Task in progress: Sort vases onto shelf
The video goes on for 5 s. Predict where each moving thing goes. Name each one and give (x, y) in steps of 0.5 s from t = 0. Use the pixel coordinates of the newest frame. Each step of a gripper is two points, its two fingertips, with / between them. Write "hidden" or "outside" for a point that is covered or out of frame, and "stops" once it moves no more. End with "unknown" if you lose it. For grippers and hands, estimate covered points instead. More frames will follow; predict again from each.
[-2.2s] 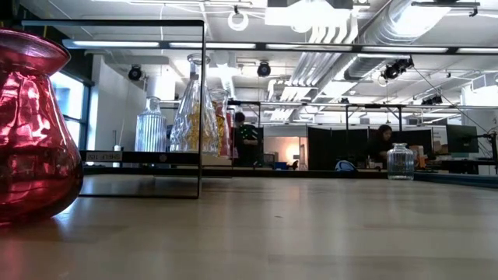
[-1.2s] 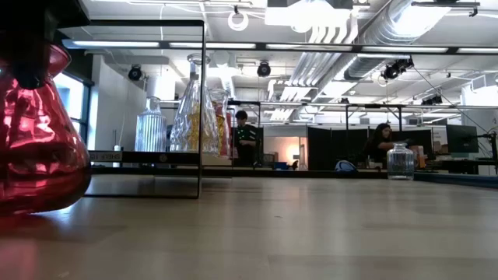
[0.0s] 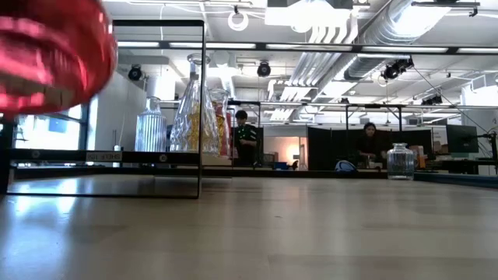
red glass vase: (43, 39) hidden hidden hidden (145, 34) (153, 55) (162, 80) (165, 92) (166, 100) (167, 109) (167, 117)
robot's left gripper: outside outside outside outside outside (144, 43)/(144, 43) (158, 67)/(158, 67) (161, 78)/(161, 78) (165, 93)/(165, 92) (166, 103)/(166, 103) (167, 105)/(167, 105)
robot's right gripper: outside outside outside outside outside (434, 64)/(434, 64) (419, 69)/(419, 69) stops

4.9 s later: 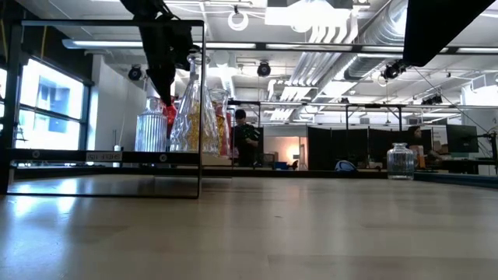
red glass vase: (167, 116) (168, 123) (168, 133) stops
robot's left gripper: (167, 105)/(167, 105) (165, 112)/(165, 111) (165, 116)/(165, 115) (163, 118)/(164, 118) (163, 119)/(164, 118) (165, 118)/(166, 117) (164, 118)/(166, 117) (167, 116)/(169, 114) (168, 107)/(170, 106) (167, 66)/(168, 63) outside
robot's right gripper: (417, 68)/(417, 68) (416, 68)/(416, 68) (415, 67)/(415, 67) (415, 67)/(415, 67) (414, 67)/(414, 67) (413, 66)/(413, 66) (413, 66)/(413, 66) (413, 66)/(413, 66) (412, 66)/(412, 66) (410, 64)/(410, 64) (403, 60)/(403, 60)

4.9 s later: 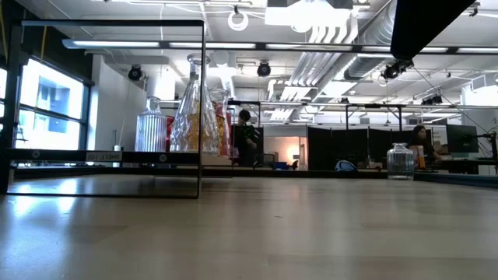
robot's right gripper: (405, 62)/(405, 62) (429, 43)/(429, 43) (430, 40)/(430, 40) (342, 66)/(342, 66) (333, 66)/(333, 66) (357, 57)/(357, 57) (359, 52)/(359, 52) (349, 50)/(349, 50) (349, 49)/(349, 49) (346, 48)/(346, 48) (336, 38)/(336, 38)

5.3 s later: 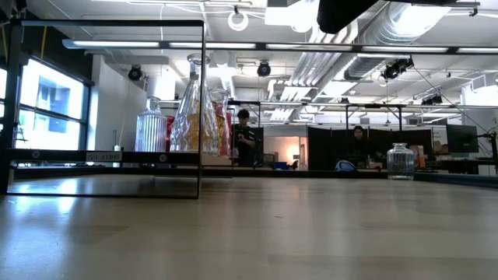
yellow ribbed glass vase: hidden hidden hidden (2, 104) (42, 90) (85, 80) (123, 105) (145, 117) (152, 121) stops
robot's left gripper: outside outside outside outside (26, 57)/(25, 57) (74, 49)/(73, 49) (118, 76)/(118, 76) (137, 93)/(137, 93) (149, 94)/(149, 94) (147, 98)/(147, 98) (147, 99)/(147, 99)
robot's right gripper: (331, 31)/(331, 31) (329, 29)/(329, 29) (329, 29)/(329, 29) (329, 29)/(329, 29) (324, 24)/(324, 24) (315, 22)/(315, 22) (319, 16)/(319, 16) (339, 2)/(339, 2) outside outside outside

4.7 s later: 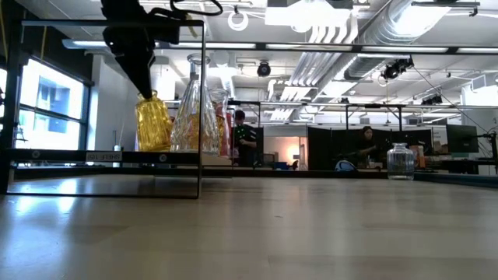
robot's left gripper: (148, 99)/(148, 99) (148, 98)/(147, 98) (167, 71)/(167, 69) outside outside outside outside outside outside outside outside
robot's right gripper: outside outside outside outside outside outside (326, 9)/(326, 9) (336, 70)/(336, 70) (359, 96)/(359, 96) (376, 128)/(387, 127) (380, 144)/(389, 142)

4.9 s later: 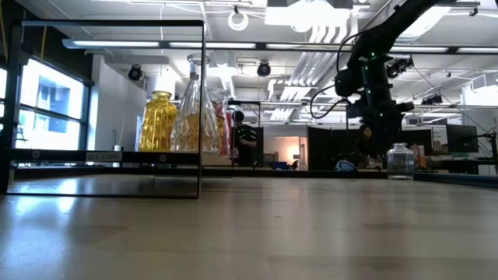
robot's right gripper: (381, 145)/(390, 144) (383, 140)/(390, 138) (377, 140)/(387, 137) (374, 140)/(384, 138) (375, 133)/(386, 131) (380, 135)/(392, 131) (379, 142)/(390, 139) (387, 141)/(398, 137) (385, 144)/(396, 140) (384, 152)/(395, 148) (382, 155)/(383, 154)

